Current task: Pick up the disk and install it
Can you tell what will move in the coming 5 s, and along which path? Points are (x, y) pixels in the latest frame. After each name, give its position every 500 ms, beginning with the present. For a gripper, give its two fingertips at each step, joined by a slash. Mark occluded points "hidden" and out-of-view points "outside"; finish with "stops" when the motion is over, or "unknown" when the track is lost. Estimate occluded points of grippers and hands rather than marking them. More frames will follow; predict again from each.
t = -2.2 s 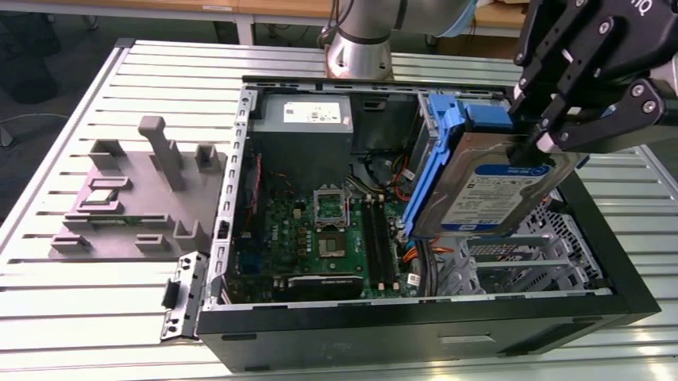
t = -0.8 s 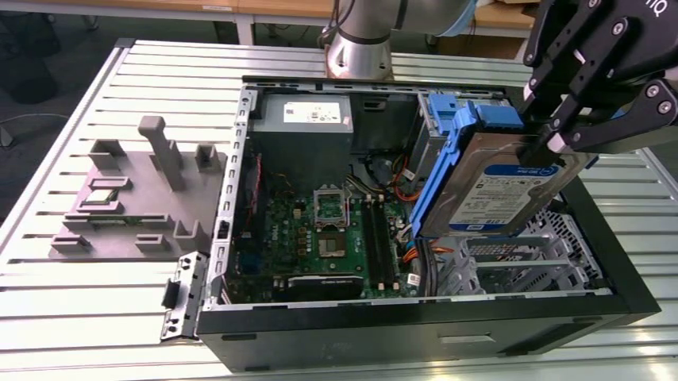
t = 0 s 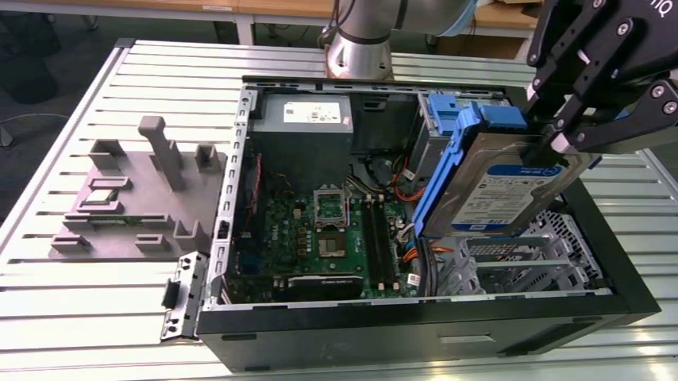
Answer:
hard disk in blue caddy: (503, 176) (518, 176) (533, 177) (548, 178) (551, 179) (555, 181) (556, 183) (556, 183) (558, 184) (562, 185) (563, 188)
black two-finger gripper: (537, 159)/(529, 139) (554, 159)/(545, 139) (570, 160)/(561, 140) (587, 161)/(577, 141) (591, 163)/(582, 143) (595, 165)/(586, 145) (596, 168)/(587, 148) (596, 168)/(587, 148) (598, 169)/(589, 149) (603, 170)/(593, 150) (604, 173)/(595, 153)

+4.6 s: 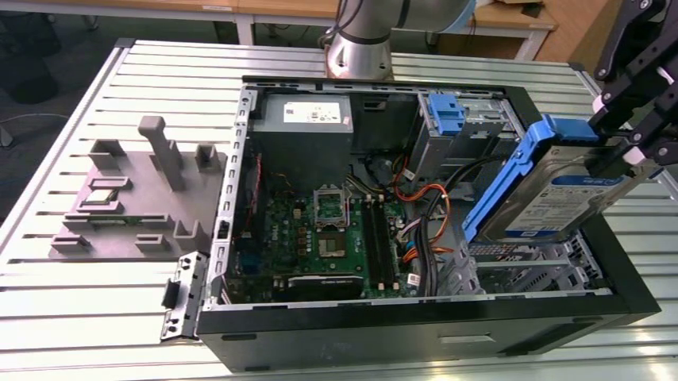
hard disk in blue caddy: (563, 185) (563, 188) (564, 191) (564, 194) (564, 198) (562, 201) (560, 203) stops
black two-finger gripper: (604, 170)/(594, 150) (604, 174)/(595, 154) (604, 178)/(595, 158) (605, 181)/(595, 161) (604, 185)/(595, 165) (601, 190)/(591, 170) (598, 193)/(589, 173) stops

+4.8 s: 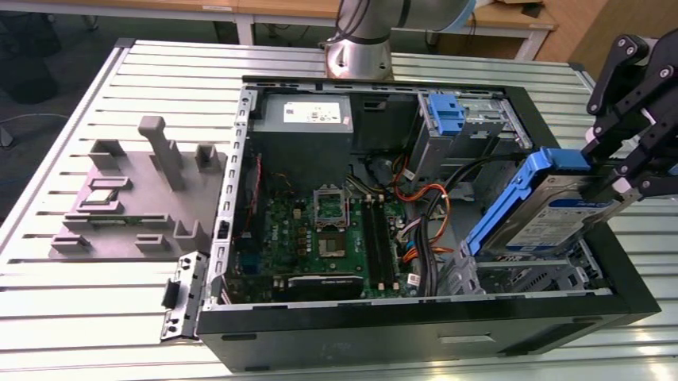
hard disk in blue caddy: (558, 205) (558, 206) (558, 207) (556, 208) (555, 209) (554, 211) (549, 215) (545, 220) (539, 225) (535, 231) (530, 235)
black two-finger gripper: (595, 196)/(586, 176) (595, 196)/(585, 176) (594, 197)/(584, 177) (592, 199)/(583, 179) (591, 200)/(581, 180) (588, 201)/(578, 182) (582, 207)/(573, 188) (576, 213)/(567, 194) (569, 219)/(561, 200) (563, 224)/(555, 206) (558, 229)/(549, 211)

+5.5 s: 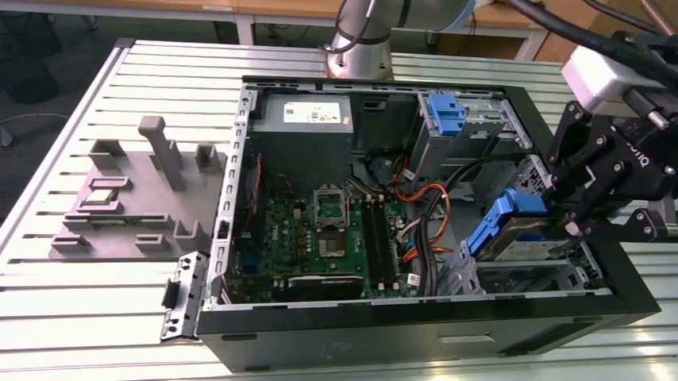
hard disk in blue caddy: (527, 239) (525, 241) (522, 244) (519, 246) (516, 249) (513, 252) (510, 256) (506, 260) (502, 264) (498, 268) (497, 269)
black two-finger gripper: (553, 233)/(545, 215) (551, 235)/(543, 217) (548, 238)/(540, 220) (545, 241)/(537, 223) (542, 244)/(534, 226) (539, 247)/(530, 229) (537, 249)/(527, 229) (535, 251)/(523, 227) (534, 253)/(520, 226) stops

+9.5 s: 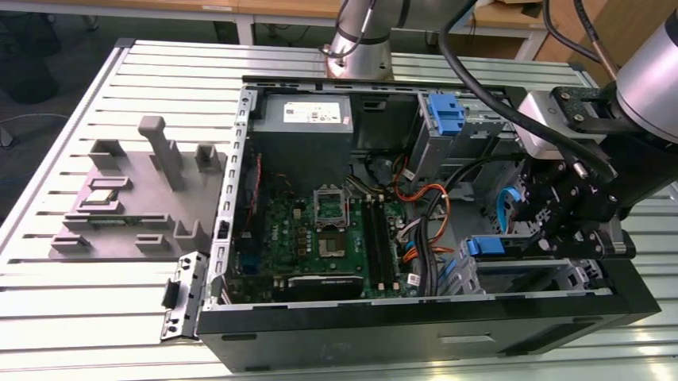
black two-finger gripper: (529, 249)/(514, 218) (529, 249)/(514, 218) (530, 249)/(515, 218) (530, 248)/(516, 217) (531, 247)/(516, 217) (532, 246)/(517, 216) (533, 246)/(518, 215) (533, 246)/(518, 215) (533, 246)/(518, 215) (535, 243)/(520, 212) (539, 239)/(522, 208)

